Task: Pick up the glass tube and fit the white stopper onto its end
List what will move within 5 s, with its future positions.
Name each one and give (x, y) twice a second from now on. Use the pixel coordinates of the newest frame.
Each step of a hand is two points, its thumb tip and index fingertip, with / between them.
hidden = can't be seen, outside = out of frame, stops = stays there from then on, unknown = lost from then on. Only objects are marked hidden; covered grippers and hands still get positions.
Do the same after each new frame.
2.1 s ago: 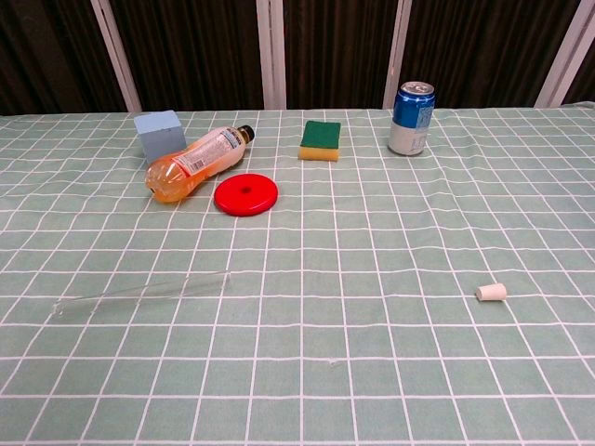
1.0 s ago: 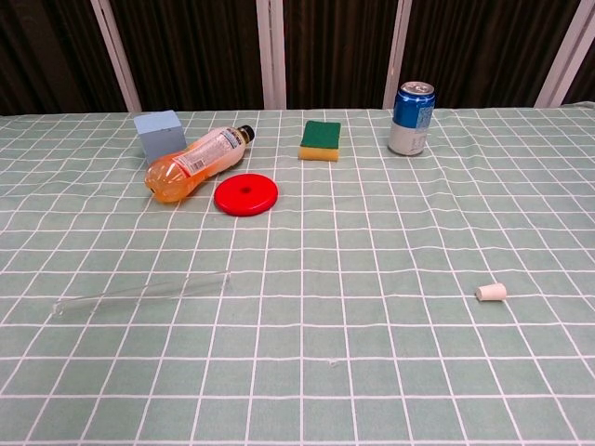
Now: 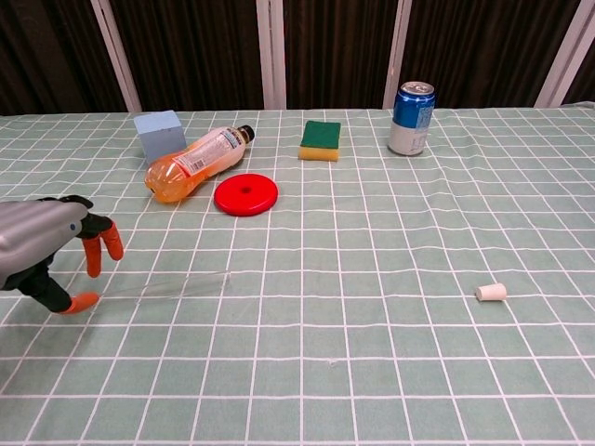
clear glass tube: (142, 293) (142, 293) (142, 293) (142, 292) (146, 285) (156, 235) (157, 185) (158, 158) (163, 142) (171, 123) (171, 110)
left hand: (97, 297)/(94, 275) (116, 306)/(111, 287) (124, 311)/(119, 292) (127, 306)/(120, 293) (130, 299)/(120, 291) (136, 253)/(126, 247) (133, 198)/(129, 190) (133, 168)/(133, 160) (137, 152)/(138, 144) (144, 134)/(146, 125) (144, 122)/(146, 115)
right hand: outside outside outside outside outside outside outside outside (555, 292)/(541, 262) (539, 304)/(524, 276) (517, 308)/(504, 280)

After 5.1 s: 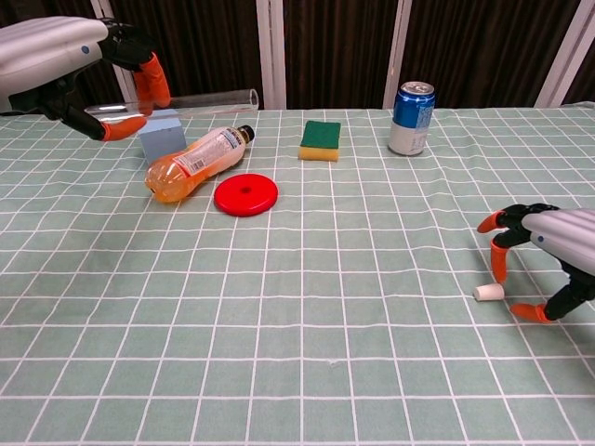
clear glass tube: (171, 108) (165, 103) (161, 101) (158, 101) (160, 101) (183, 108) (241, 120) (273, 118) (298, 122) (313, 123) (323, 122)
white stopper: (489, 293) (487, 293) (487, 293) (487, 293) (492, 286) (498, 218) (491, 79) (461, 63) (435, 69) (424, 72) (422, 75)
left hand: (144, 120)/(146, 113) (139, 116)/(140, 110) (135, 114)/(136, 108) (132, 114)/(133, 108) (134, 114)/(135, 109) (156, 123)/(155, 118) (217, 140)/(213, 137) (250, 140)/(245, 137) (276, 143)/(270, 140) (292, 143)/(285, 141) (302, 142)/(295, 140)
right hand: (512, 308)/(500, 281) (506, 305)/(491, 275) (498, 308)/(487, 279) (496, 307)/(487, 283) (497, 297)/(494, 276) (503, 229)/(501, 208) (496, 92)/(497, 68) (468, 75)/(467, 51) (441, 81)/(439, 57) (431, 84)/(428, 59) (430, 86)/(427, 62)

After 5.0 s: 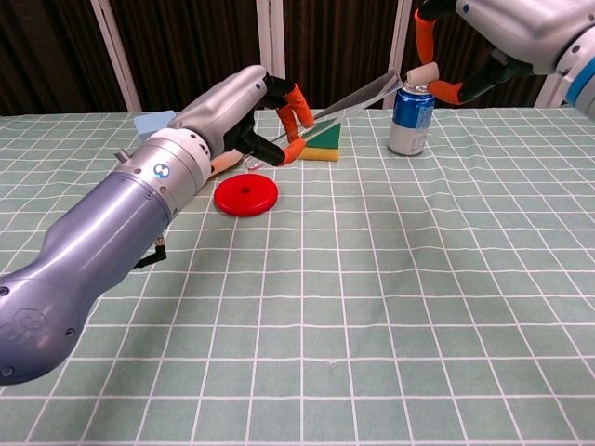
clear glass tube: (323, 122) (328, 125) (331, 125) (333, 129) (331, 129) (311, 157) (287, 197) (258, 233) (239, 252) stops
white stopper: (422, 75) (423, 77) (421, 81) (421, 85) (418, 88) (391, 164) (360, 231) (332, 257) (317, 265) stops
left hand: (302, 142)/(295, 140) (309, 146)/(299, 144) (313, 145)/(304, 144) (319, 147)/(308, 146) (316, 145)/(307, 144) (295, 164)/(287, 160) (269, 198)/(263, 191) (237, 229)/(237, 210) (185, 241)/(195, 195) (139, 239)/(158, 164) outside
right hand: (430, 86)/(427, 62) (430, 89)/(427, 65) (428, 93)/(425, 69) (429, 95)/(423, 72) (428, 99)/(409, 59) (451, 106)/(420, 27) (475, 107)/(442, 10) (486, 111)/(455, 14) (508, 125)/(479, 25) (535, 140)/(509, 35) outside

